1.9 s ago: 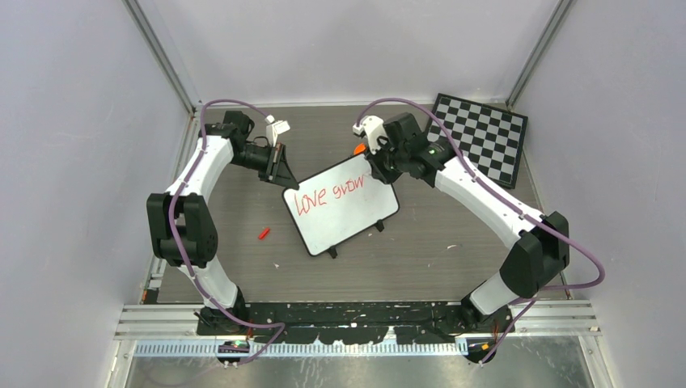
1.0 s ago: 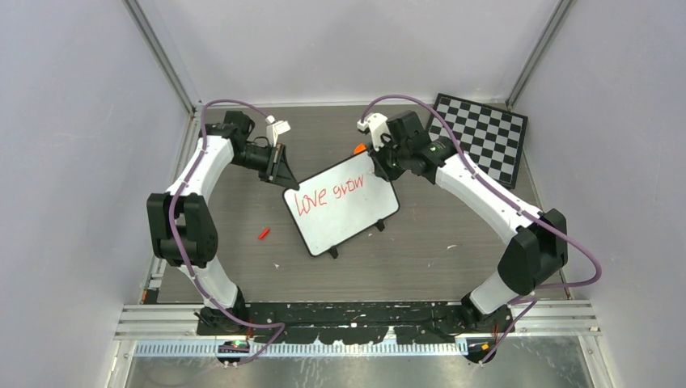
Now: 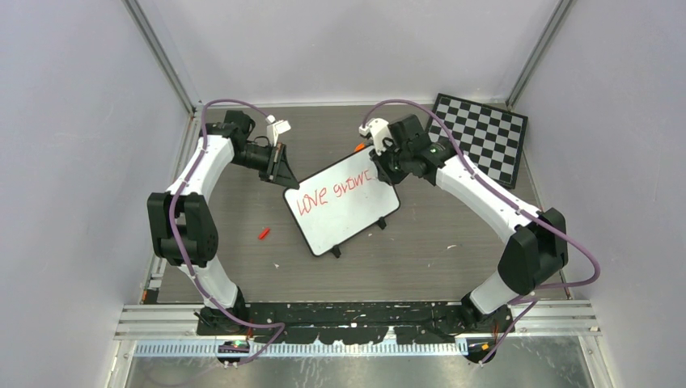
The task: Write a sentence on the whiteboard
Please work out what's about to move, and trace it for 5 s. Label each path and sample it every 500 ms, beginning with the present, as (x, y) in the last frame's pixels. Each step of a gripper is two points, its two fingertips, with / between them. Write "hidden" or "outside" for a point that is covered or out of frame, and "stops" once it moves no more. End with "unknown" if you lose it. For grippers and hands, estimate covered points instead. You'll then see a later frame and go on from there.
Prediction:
white marker pen: (382, 177) (382, 181) (379, 186) (369, 205) (355, 219) (347, 211) (343, 211) (343, 219) (343, 222) stops
robot's right gripper: (382, 177)/(384, 175) (382, 178)/(384, 176) (376, 183)/(377, 181) (368, 200)/(370, 198) (354, 218)/(355, 216) (345, 210)/(346, 208) (342, 211)/(344, 209) (340, 218)/(342, 216) stops

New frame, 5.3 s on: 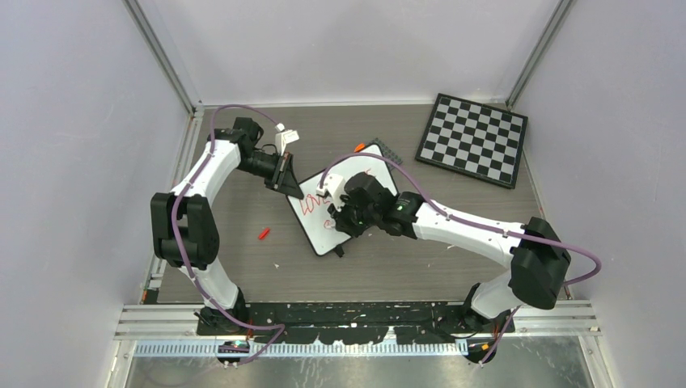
white marker pen: (340, 225) (342, 222) (341, 210) (343, 220) stops
robot's right gripper: (338, 226)/(340, 223) (342, 222)/(344, 220) (342, 209)/(343, 207) (344, 222)/(345, 220) (348, 227)/(349, 225) (350, 224)/(352, 222) (347, 222)/(349, 219) (348, 220)/(350, 218) (350, 220)/(351, 218) (348, 220)/(349, 218) (346, 223)/(347, 221)

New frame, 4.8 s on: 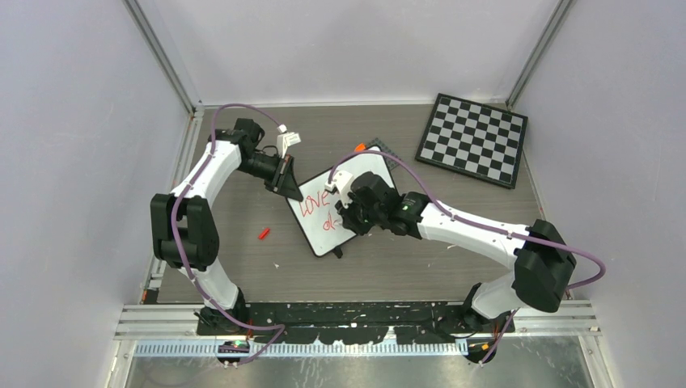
white marker pen: (347, 223) (347, 224) (349, 225) (350, 222) (351, 219) (352, 220) (354, 222) (355, 220) (357, 217) stops
robot's right gripper: (346, 223)/(347, 221) (346, 224)/(348, 221) (349, 225)/(351, 223) (352, 221)/(354, 219) (350, 217)/(352, 215) (352, 222)/(354, 220) (355, 223)/(357, 221) (354, 218)/(356, 216) (357, 215)/(358, 213) stops

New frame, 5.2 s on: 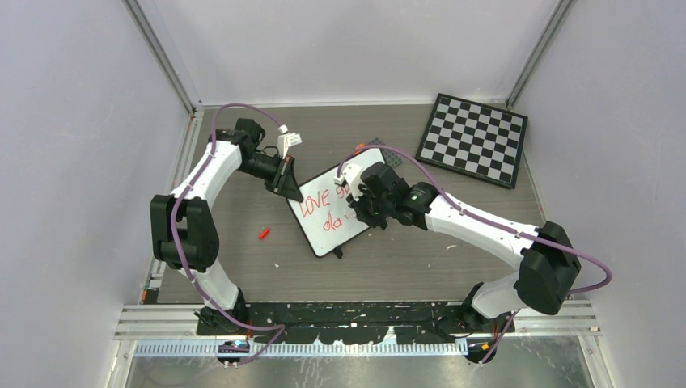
robot's right gripper: (360, 216)/(361, 214) (355, 208)/(357, 206) (354, 212)/(356, 209) (361, 204)/(363, 202) (360, 207)/(362, 205) (364, 218)/(365, 216) (364, 208)/(365, 206) (364, 209)/(366, 206) (367, 210)/(369, 207) (370, 204)/(371, 202) (371, 222)/(372, 220)

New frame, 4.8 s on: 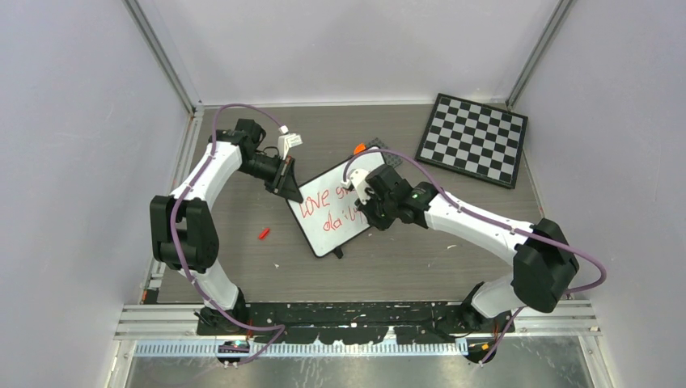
white marker pen: (372, 221) (362, 220) (376, 215) (381, 213) (387, 210) (386, 208) (384, 208) (383, 206) (382, 200) (378, 190) (372, 188)
red marker cap: (264, 233) (264, 233) (264, 233) (264, 233) (264, 233) (264, 233) (264, 233) (264, 233) hidden (268, 174) (292, 186)
robot's left gripper: (303, 200)/(303, 200) (303, 200)/(303, 201) (303, 200)/(303, 201) (302, 200)/(303, 201) (264, 178)/(278, 185) (243, 225)/(255, 230) (251, 233)/(260, 241) (257, 231)/(263, 238) (262, 235)/(264, 238) (253, 195)/(254, 196) (313, 209)/(313, 210)
robot's right gripper: (371, 221)/(373, 219) (361, 218)/(362, 216) (378, 214)/(380, 212) (379, 214)/(380, 212) (383, 209)/(385, 208) (386, 209)/(388, 207) (383, 206)/(384, 205) (382, 204)/(384, 203) (382, 201)/(384, 200) (379, 189)/(381, 188) (364, 186)/(366, 186)

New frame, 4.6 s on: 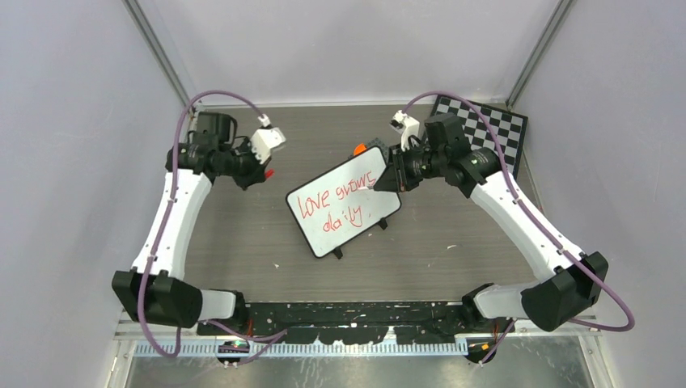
white marker pen: (376, 188) (370, 188) (364, 190) (360, 195) (357, 199) stops
red marker cap: (268, 174) (302, 191) (329, 206) (327, 205) (326, 207) (328, 209) (330, 209) (334, 209) stops
robot's left gripper: (263, 177)/(264, 178) (320, 212)/(320, 214) (324, 206)/(324, 207) (320, 207)/(320, 208) (322, 208)/(322, 210) (323, 210)/(324, 212) (323, 209)/(324, 211) (329, 210)/(329, 211) (332, 214)/(332, 215) (336, 197)/(339, 211) (337, 199)/(340, 215)
robot's right gripper: (376, 187)/(378, 186) (363, 186)/(364, 186) (361, 188)/(362, 188) (361, 194)/(362, 194) (359, 198)/(360, 198) (358, 199)/(359, 199) (358, 201)/(359, 201) stops

